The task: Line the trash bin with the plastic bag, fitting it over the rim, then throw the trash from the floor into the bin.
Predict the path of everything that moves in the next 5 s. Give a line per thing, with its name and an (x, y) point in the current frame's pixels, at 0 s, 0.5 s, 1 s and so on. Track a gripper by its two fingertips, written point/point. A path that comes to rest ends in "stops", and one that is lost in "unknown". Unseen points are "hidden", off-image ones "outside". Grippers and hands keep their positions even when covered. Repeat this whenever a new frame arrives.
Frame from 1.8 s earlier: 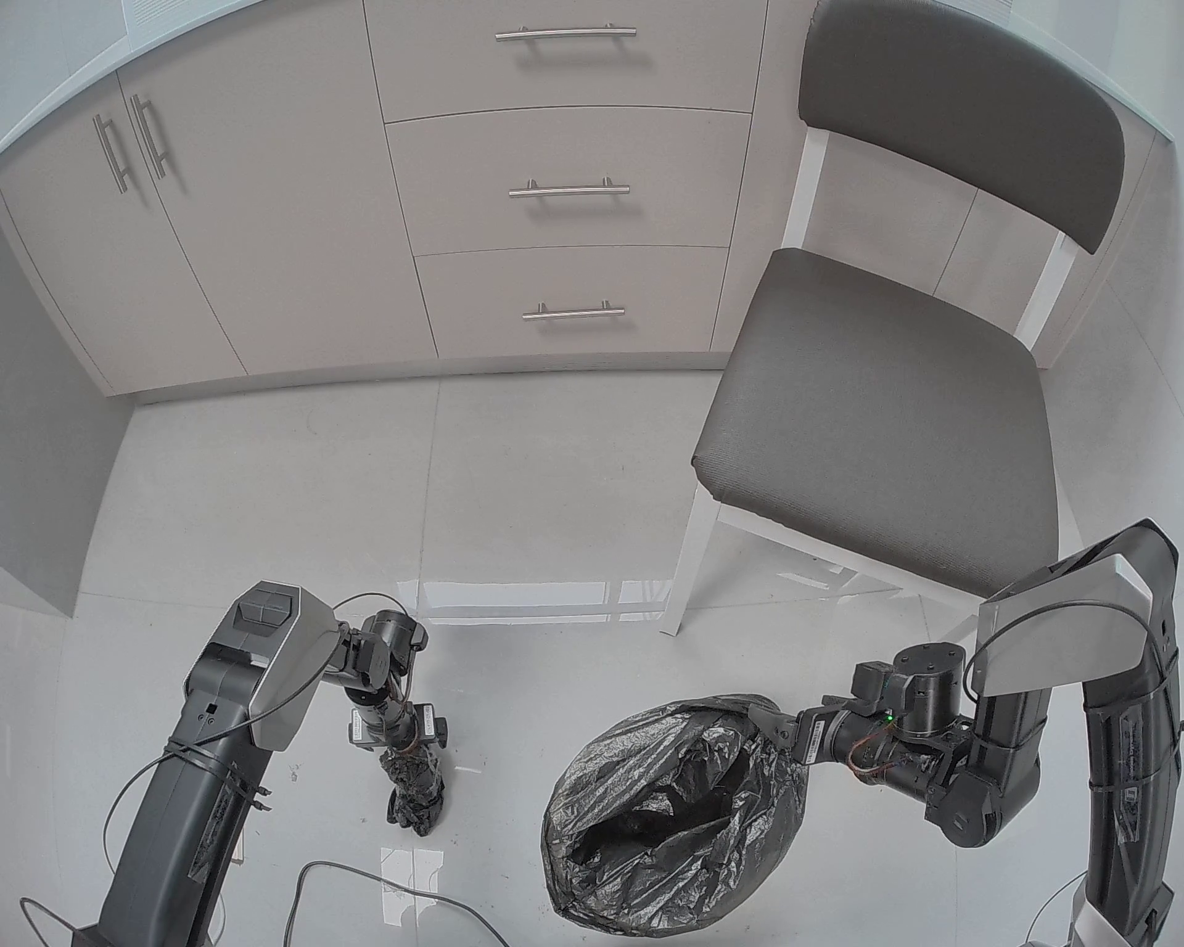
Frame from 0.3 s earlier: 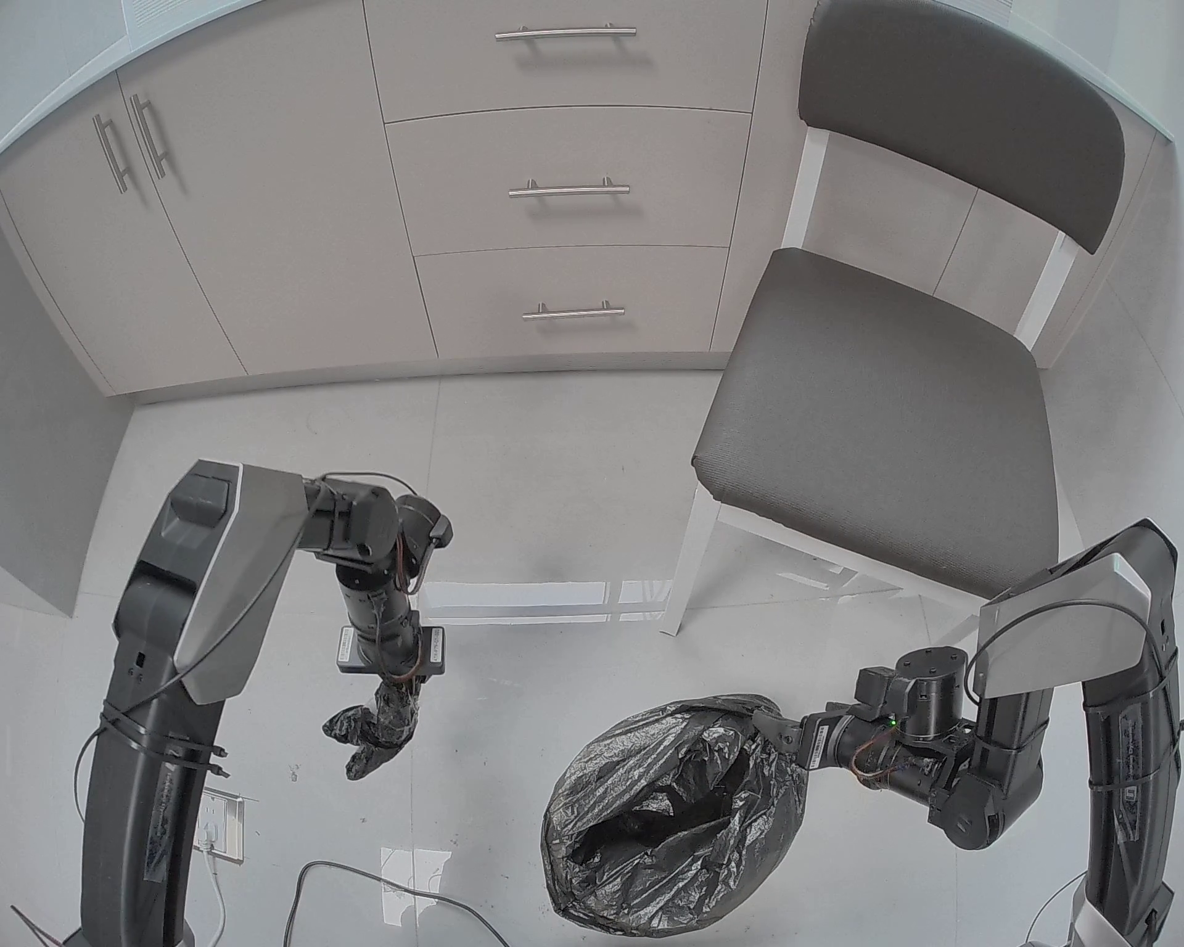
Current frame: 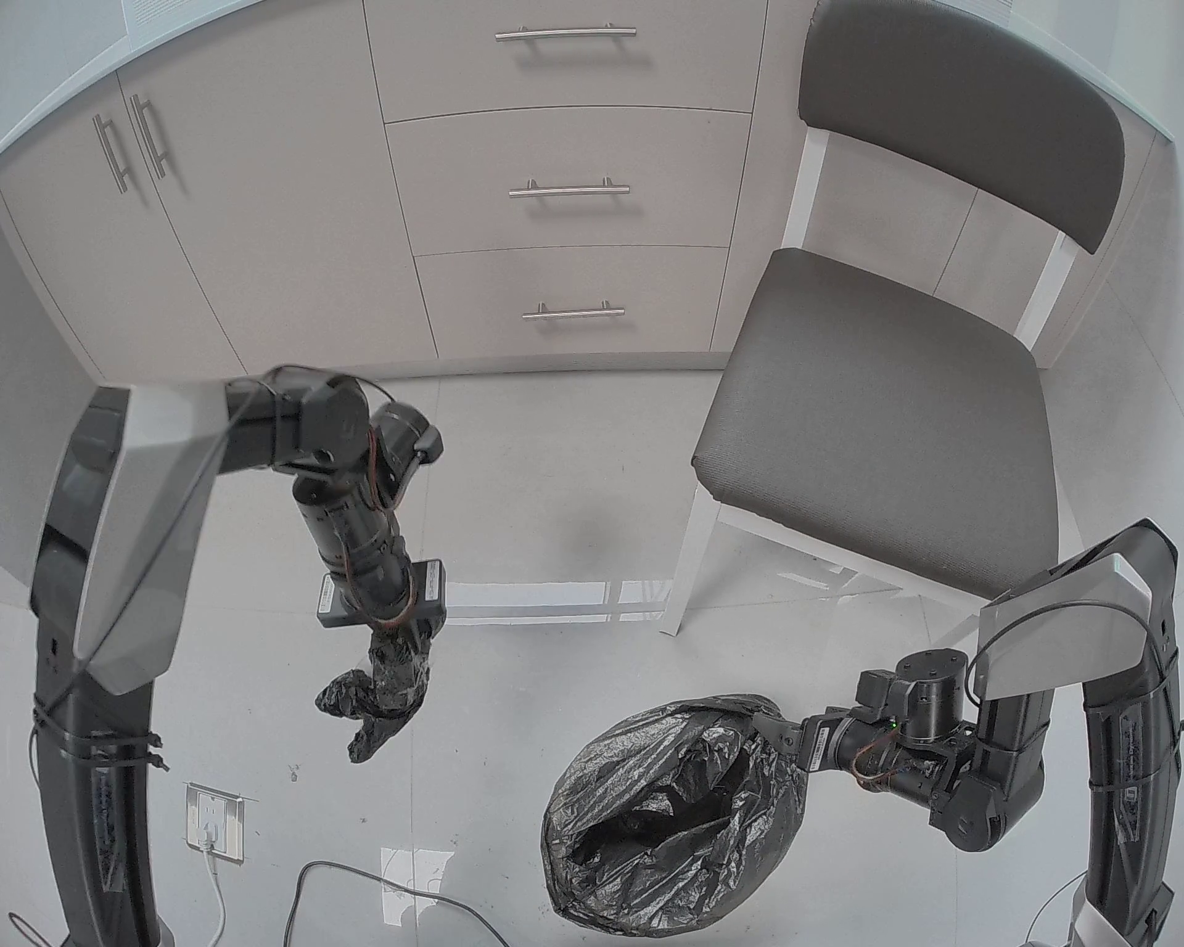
crumpled black and white plastic trash: (376, 697) (413, 546) (505, 531) (690, 731) (688, 771) stops
robot's left gripper: (407, 653)/(416, 653) (437, 500)/(448, 495) (533, 510)/(544, 506) (711, 720)/(723, 722) (728, 764)/(738, 766) (733, 747)/(743, 749) (723, 766)/(734, 768) (671, 760)/(777, 776) (662, 741)/(771, 756) (656, 694)/(767, 700) (634, 671)/(756, 676)
robot's right gripper: (760, 719)/(829, 712) (761, 723)/(830, 718) (761, 725)/(830, 720) (764, 723)/(832, 720) (781, 678)/(848, 680) (795, 647)/(861, 652) (799, 642)/(864, 648) (800, 641)/(865, 647) (799, 643)/(865, 649) (799, 644)/(865, 650) (766, 654)/(825, 646)

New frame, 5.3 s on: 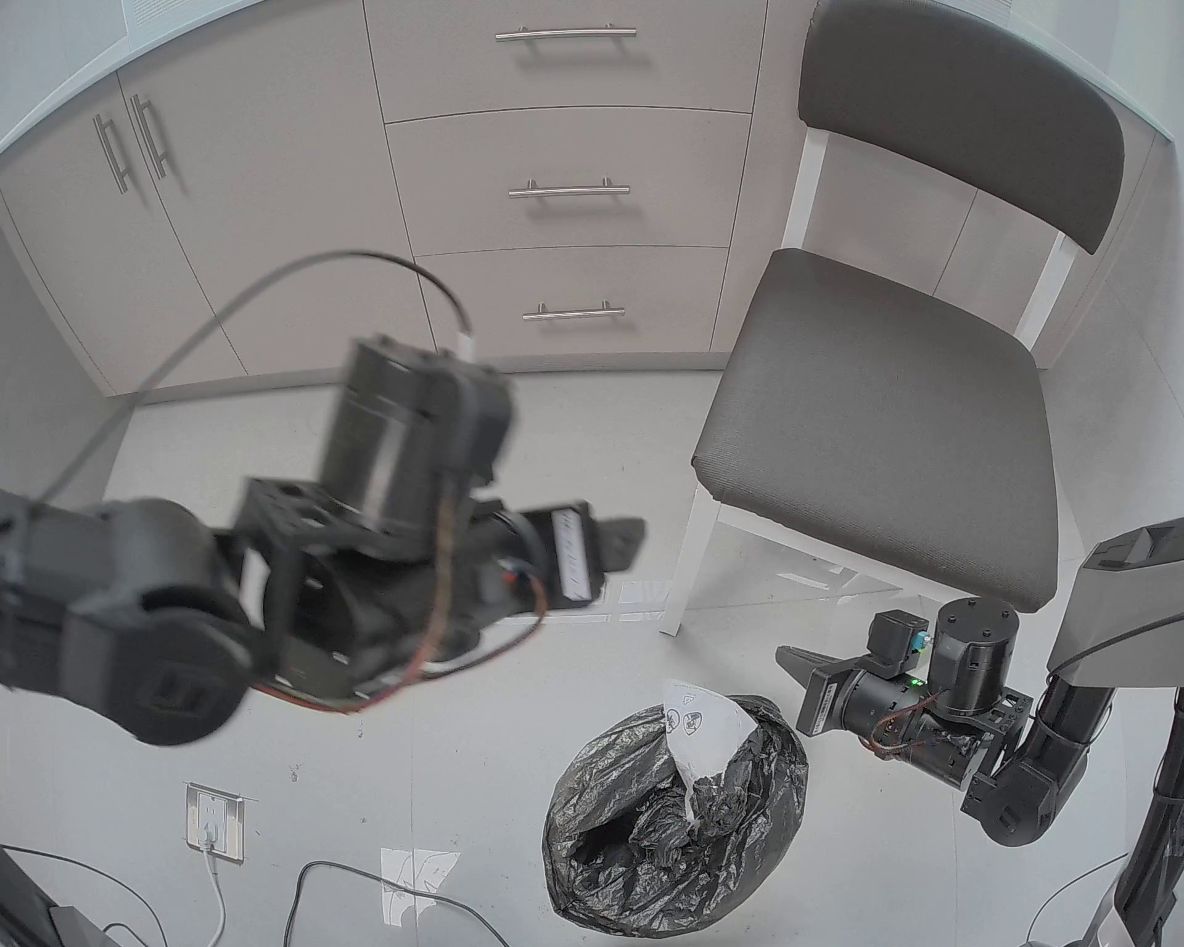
crumpled black and white plastic trash: (694, 777) (692, 783) (689, 793) (685, 815) (675, 822) stops
robot's left gripper: (500, 549)/(636, 531) (142, 534)/(221, 478) (113, 541)/(185, 482) (121, 537)/(195, 479) (132, 537)/(206, 480) (133, 540)/(208, 483) (133, 540)/(208, 482) (132, 539)/(206, 481) (137, 542)/(212, 485) (146, 548)/(222, 494) (154, 546)/(231, 491)
robot's right gripper: (781, 651)/(784, 650) (738, 671)/(741, 670) (722, 725)/(725, 724) (732, 800)/(735, 799) (701, 795)/(704, 793) (701, 793)/(705, 792) (703, 780)/(707, 778) (642, 730)/(646, 728) (662, 766)/(665, 765) (655, 773)/(659, 772) (660, 779)/(663, 778)

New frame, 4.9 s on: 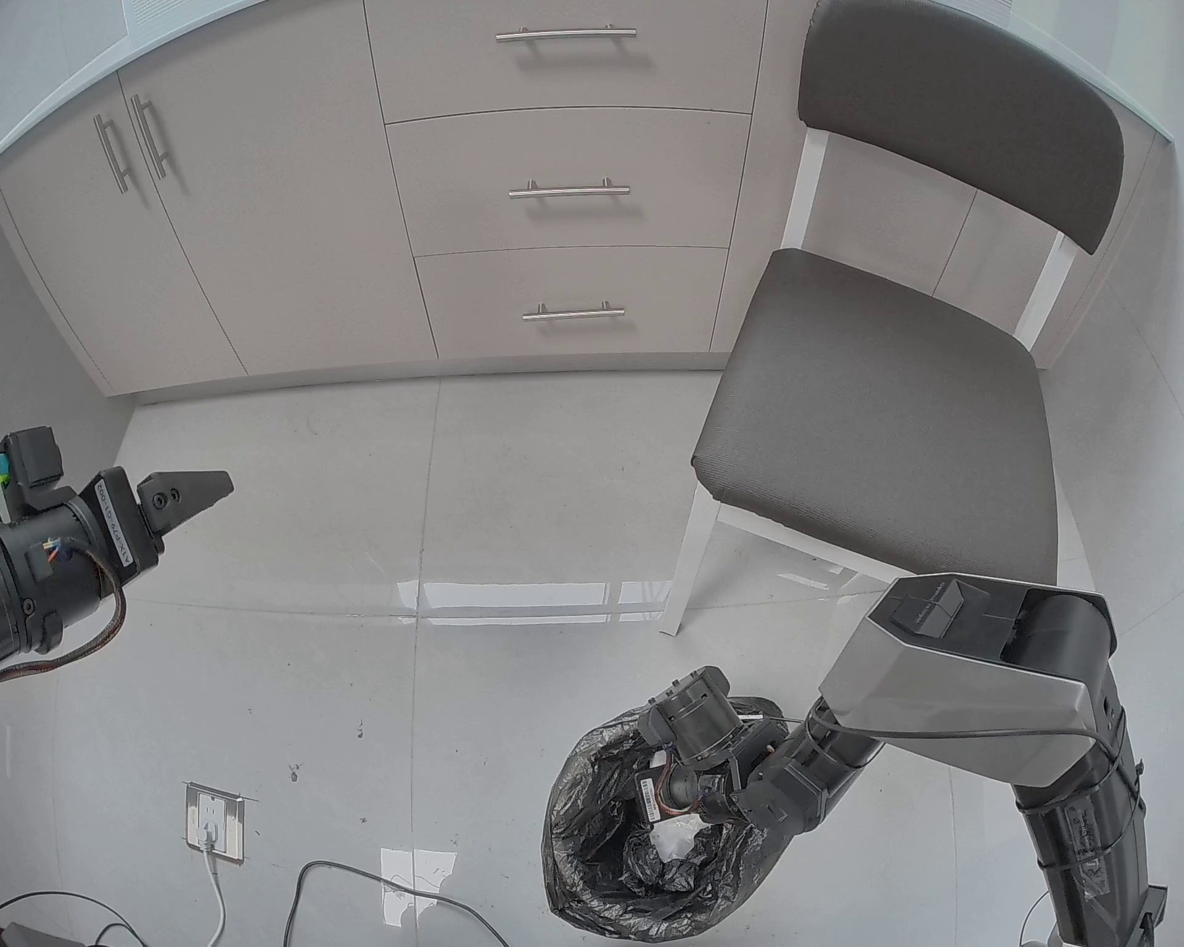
robot's left gripper: (152, 543)/(229, 488) (157, 549)/(234, 496) (150, 564)/(229, 523) (97, 571)/(170, 536) (38, 584)/(96, 556) (13, 629)/(64, 613) (42, 643)/(102, 629) (86, 617)/(159, 601) (119, 610)/(200, 593) (134, 614)/(218, 598) (152, 610)/(238, 593)
robot's right gripper: (659, 779)/(663, 778) (662, 771)/(666, 770) (735, 670)/(739, 670) (912, 544)/(916, 544) (1123, 508)/(1126, 508) (1086, 549)/(1088, 549) (845, 658)/(849, 656) (704, 747)/(708, 745) (663, 767)/(667, 765) (648, 771)/(651, 769) (651, 771)/(654, 769)

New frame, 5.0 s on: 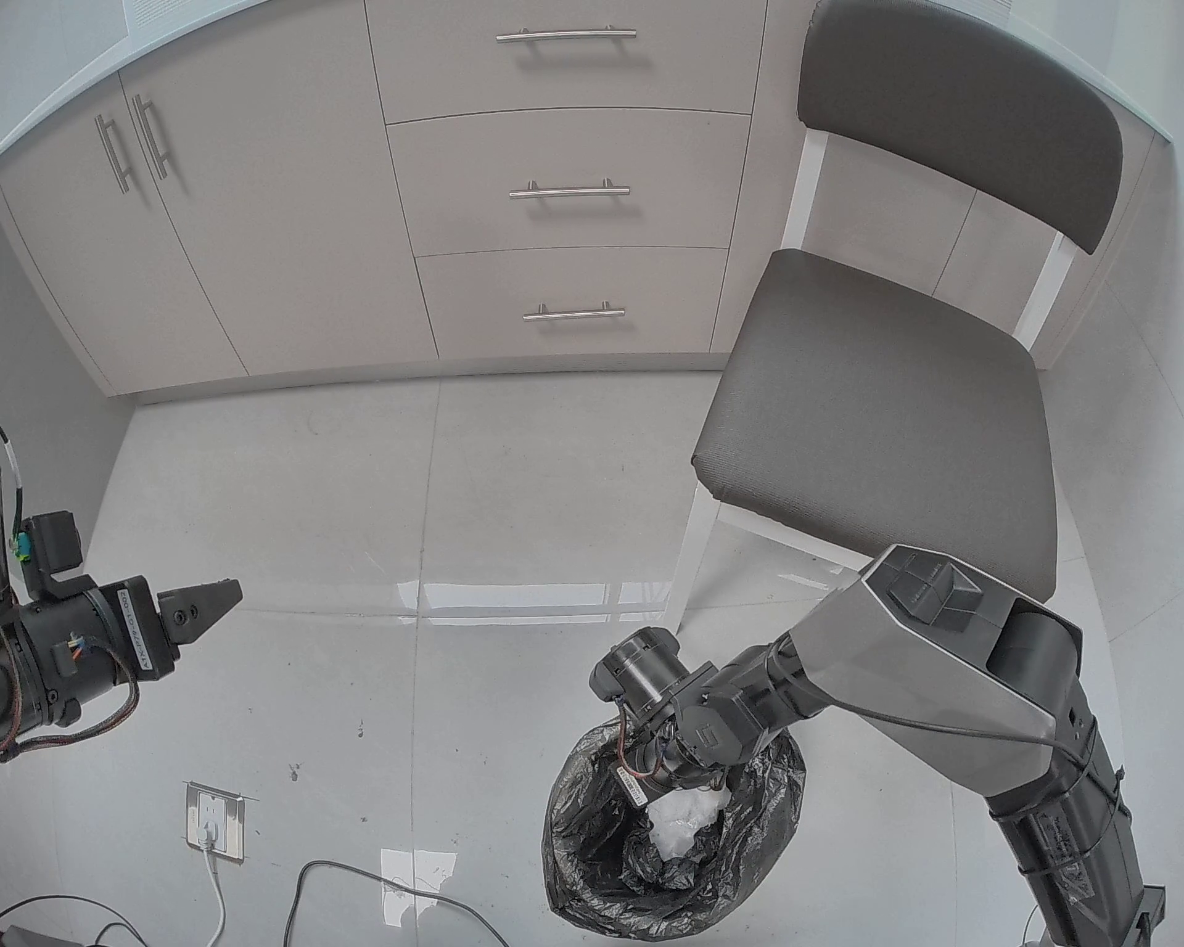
crumpled black and white plastic trash: (679, 816) (679, 816) (679, 816) (678, 812) (676, 795) (673, 778) (673, 770) (674, 755) (675, 750) (674, 742) (671, 737)
trash bin lined with black bag: (672, 818) (672, 818) (672, 818) (671, 814) (670, 795) (669, 776) (668, 768) (668, 751) (668, 743) (666, 731) (663, 723)
robot's left gripper: (152, 610)/(238, 593) (175, 607)/(262, 589) (190, 614)/(279, 598) (197, 623)/(284, 607) (203, 628)/(289, 614) (204, 627)/(290, 612) (207, 627)/(293, 614) (211, 633)/(297, 620) (217, 619)/(302, 604) (223, 625)/(309, 611) (228, 629)/(314, 615)
robot's right gripper: (651, 771)/(654, 769) (647, 769)/(650, 767) (657, 780)/(660, 777) (657, 780)/(660, 778) (657, 780)/(660, 778) (633, 751)/(636, 749) (641, 750)/(644, 748) (644, 740)/(648, 738) (653, 705)/(656, 704) (684, 699)/(687, 697) (680, 729)/(683, 728)

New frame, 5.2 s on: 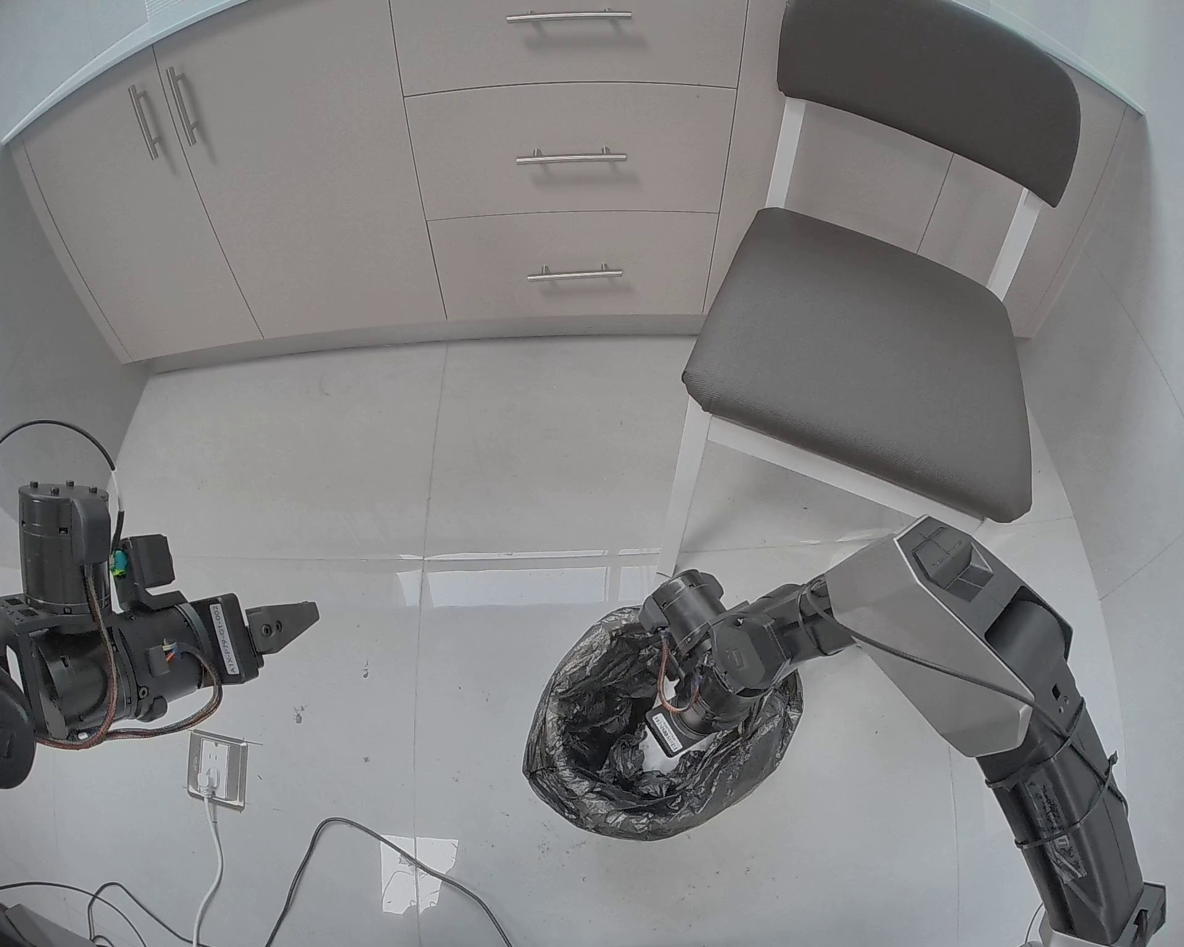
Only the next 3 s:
robot's left gripper: (228, 629)/(315, 615) (214, 619)/(300, 607) (143, 638)/(225, 641) (19, 641)/(83, 666) outside outside/(19, 784) (6, 763)/(80, 791)
robot's right gripper: (677, 730)/(681, 729) (710, 668)/(714, 666) (892, 612)/(896, 610) (1110, 588)/(1114, 586) outside outside (1151, 771)/(1154, 769)

